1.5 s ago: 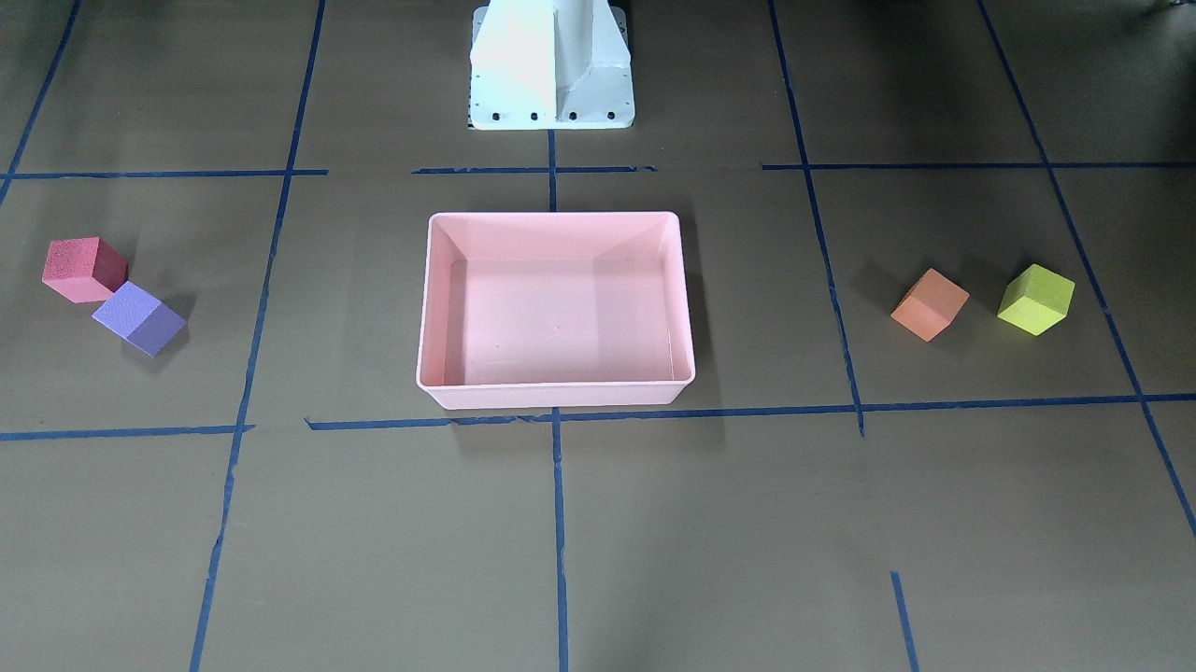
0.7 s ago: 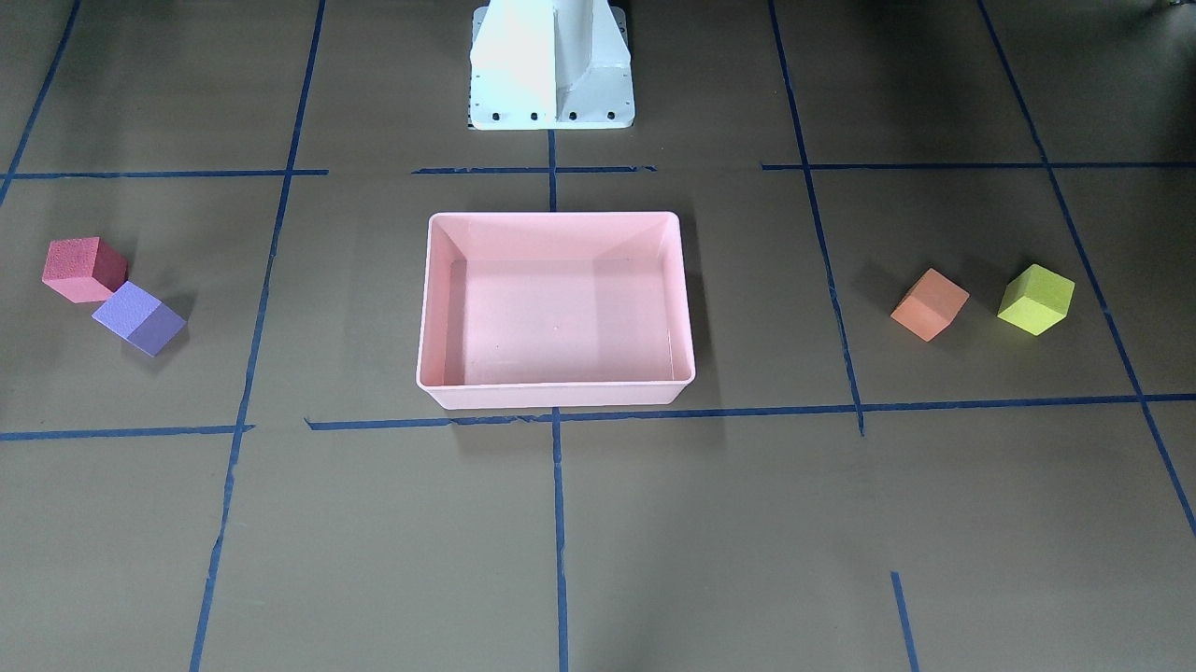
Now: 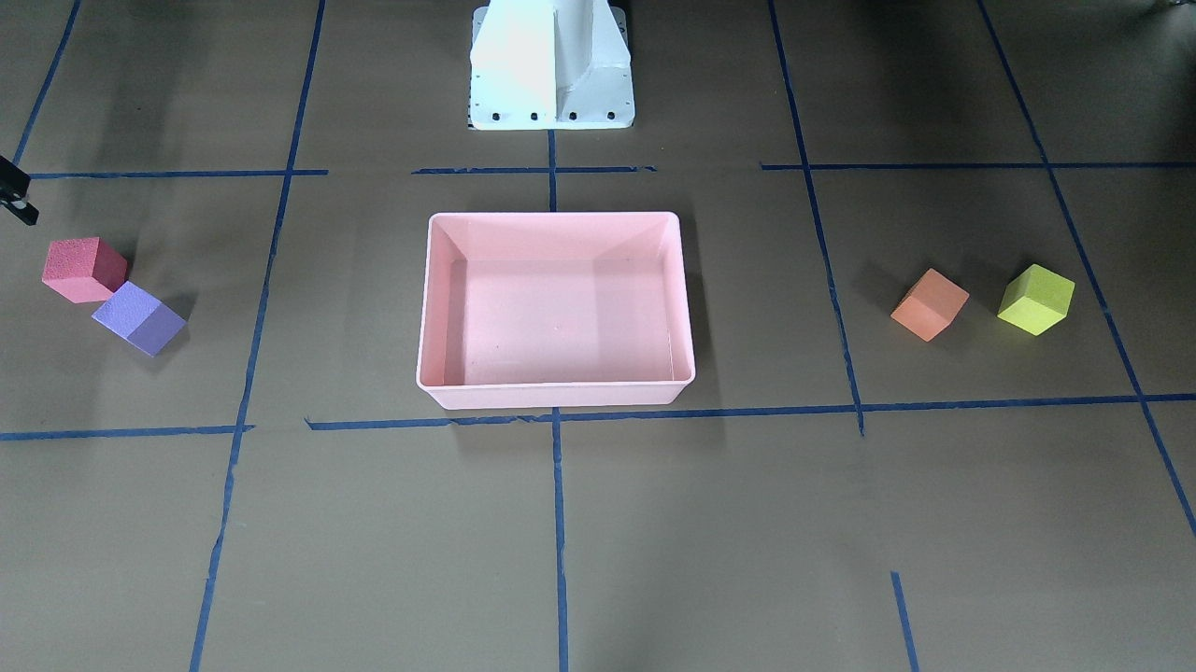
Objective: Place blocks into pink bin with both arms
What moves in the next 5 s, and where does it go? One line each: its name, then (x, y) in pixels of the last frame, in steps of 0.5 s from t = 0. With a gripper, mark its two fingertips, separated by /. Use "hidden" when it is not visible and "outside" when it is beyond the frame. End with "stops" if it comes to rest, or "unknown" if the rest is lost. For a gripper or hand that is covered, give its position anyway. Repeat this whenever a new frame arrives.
red block: (84, 269) (84, 269) (84, 269) (89, 266) (93, 263) (126, 260) (257, 251) (389, 243) (474, 251) (510, 276) (531, 289)
robot's left gripper: outside outside outside outside outside outside outside outside outside/(1135, 221) (1101, 280)/(1037, 242) (1032, 306)/(973, 269)
robot's right gripper: (32, 221)/outside (78, 243)/(6, 252) (104, 252)/(34, 260) (119, 266)/(50, 274) (124, 267)/(79, 274) (154, 229)/(106, 238) (288, 227)/(240, 233) (452, 236)/(403, 236) (538, 247)/(489, 244) (536, 248)/(464, 246) (460, 244)/(385, 247)

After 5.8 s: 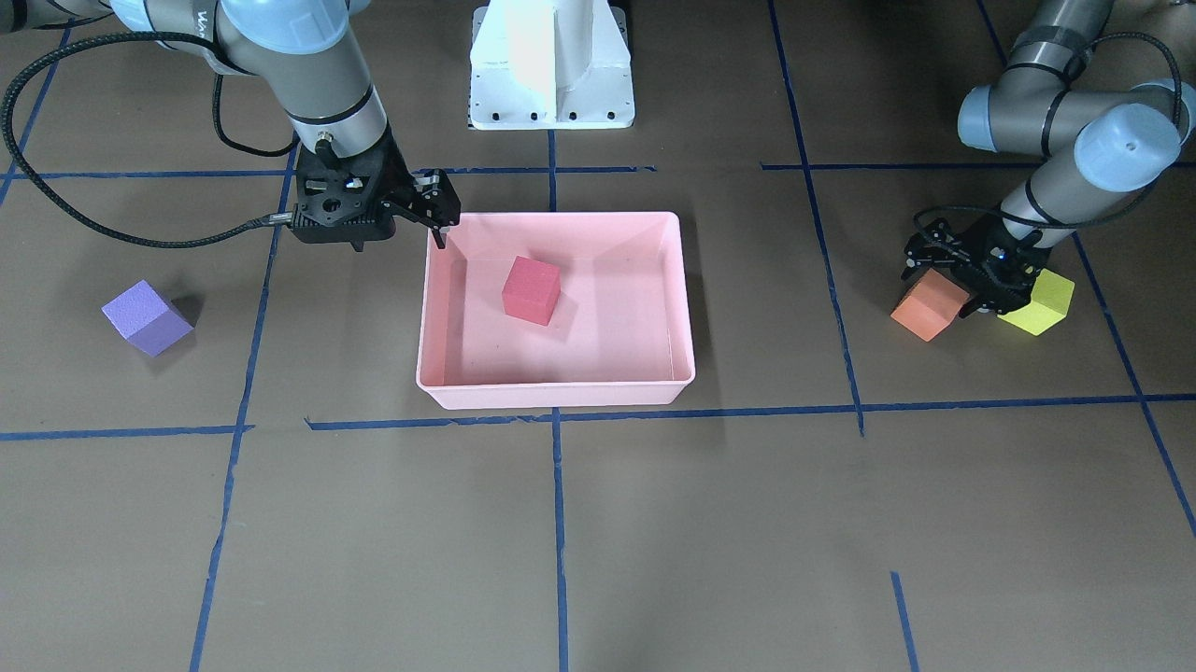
purple block: (146, 317) (146, 317) (146, 317) (146, 317) (146, 317) (146, 317) (146, 317) (146, 317) (150, 319) (158, 321) (180, 319)
orange block: (929, 304) (912, 304) (895, 304) (857, 303) (765, 297) (673, 292) (624, 286) stops
robot's left gripper: (957, 315)/(904, 280) (935, 318)/(899, 295) (910, 317)/(872, 293) (872, 316)/(827, 297) (761, 284)/(715, 271) (669, 253)/(614, 242) (667, 245)/(594, 230) (668, 245)/(596, 230) (668, 244)/(596, 229) (669, 244)/(598, 229) (709, 252)/(640, 229)
robot's right gripper: (440, 246)/(365, 248) (434, 244)/(358, 247) (388, 254)/(309, 263) (238, 266)/(153, 284) (84, 258)/outside (53, 266)/outside (116, 281)/(39, 320) (165, 281)/(95, 318) (165, 287)/(100, 324) (172, 296)/(118, 326) (194, 299)/(151, 317)

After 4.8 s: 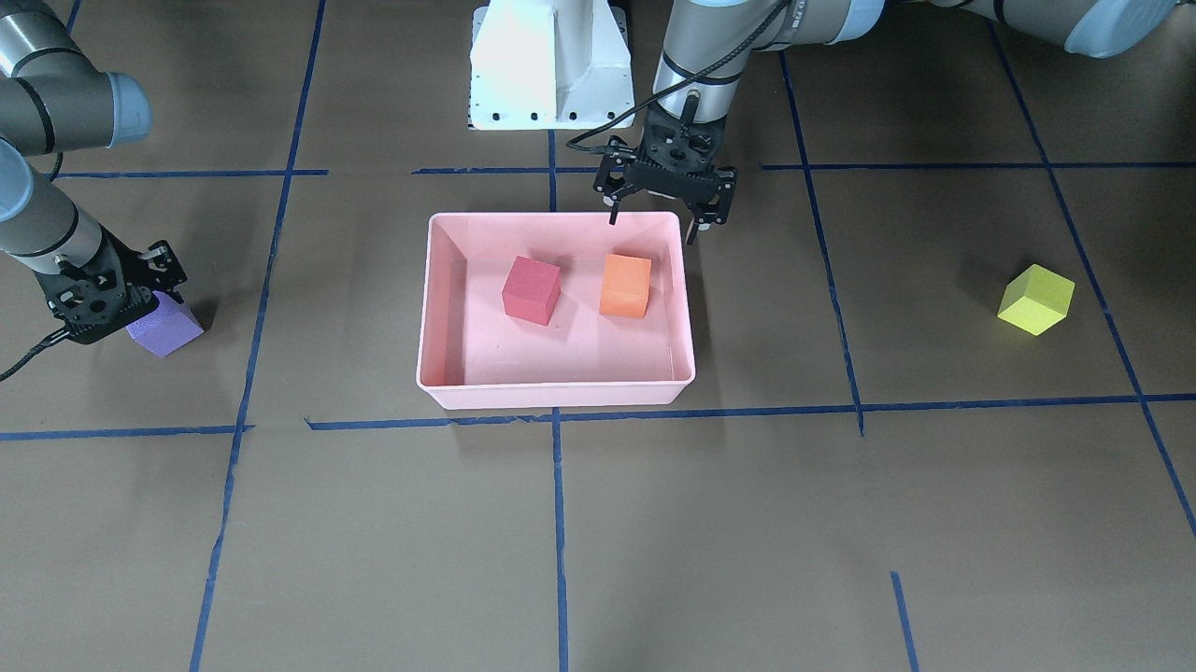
purple block: (163, 323) (203, 314) (291, 291) (380, 269) (473, 356) (484, 366) stops
yellow block: (1035, 299) (1035, 299) (1035, 299) (1035, 299) (1035, 299) (1035, 299) (1035, 299) (1035, 299) (1022, 299) (1005, 299) (989, 299)
robot's left gripper: (682, 246)/(612, 227) (761, 267)/(694, 237) (916, 298)/(850, 256) (1035, 286)/(971, 241) (1076, 291)/(1017, 250) (1089, 288)/(1028, 255) (1089, 286)/(1026, 259) (1083, 291)/(1020, 266) (1065, 303)/(1005, 277) (1042, 310)/(994, 288) (998, 310)/(965, 292)
robot's right gripper: (178, 301)/(136, 323) (229, 295)/(185, 308) (342, 276)/(297, 280) (468, 253)/(424, 248) (540, 264)/(476, 251) (539, 266)/(469, 251) (524, 263)/(455, 249) (517, 265)/(448, 250) (502, 253)/(432, 243) (490, 248)/(418, 242) (432, 264)/(355, 264)

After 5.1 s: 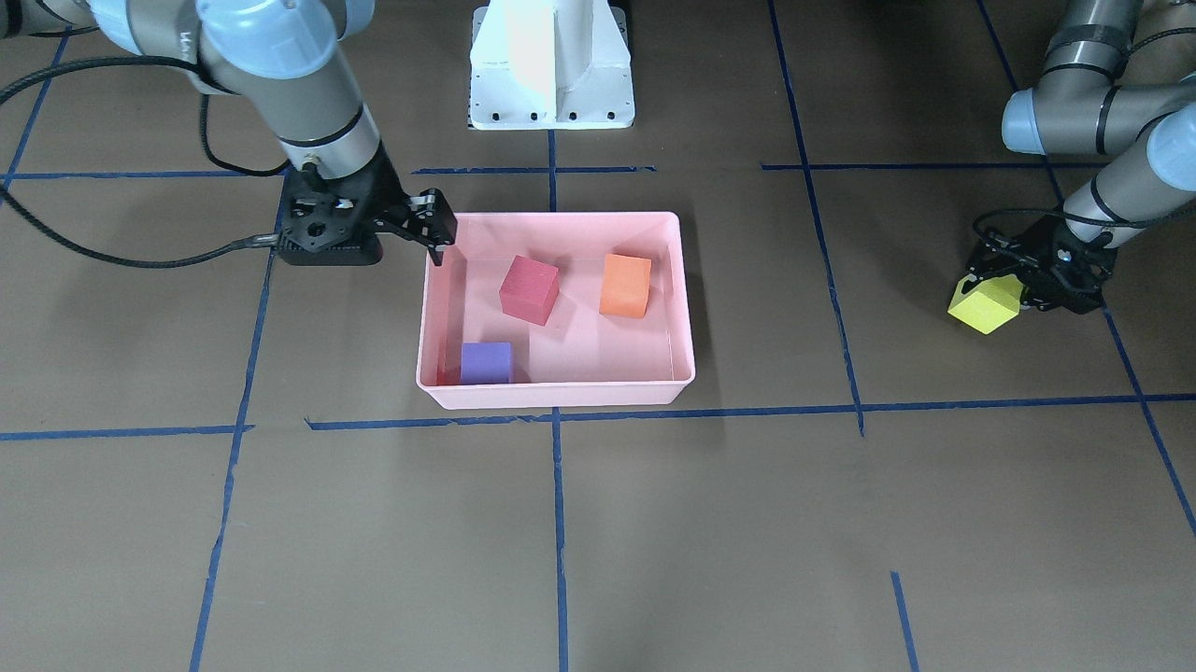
yellow block: (985, 299) (866, 290) (747, 281) (652, 289) (622, 345) (610, 355) (601, 360) stops
robot's left gripper: (989, 309)/(956, 292) (930, 314)/(892, 300) (792, 301)/(750, 291) (661, 275)/(617, 272) (740, 273)/(664, 261) (966, 295)/(885, 273) outside/(1131, 240) outside outside outside outside
robot's right gripper: (406, 271)/(328, 273) (231, 296)/(146, 311) (7, 270)/outside outside outside outside outside outside outside outside outside

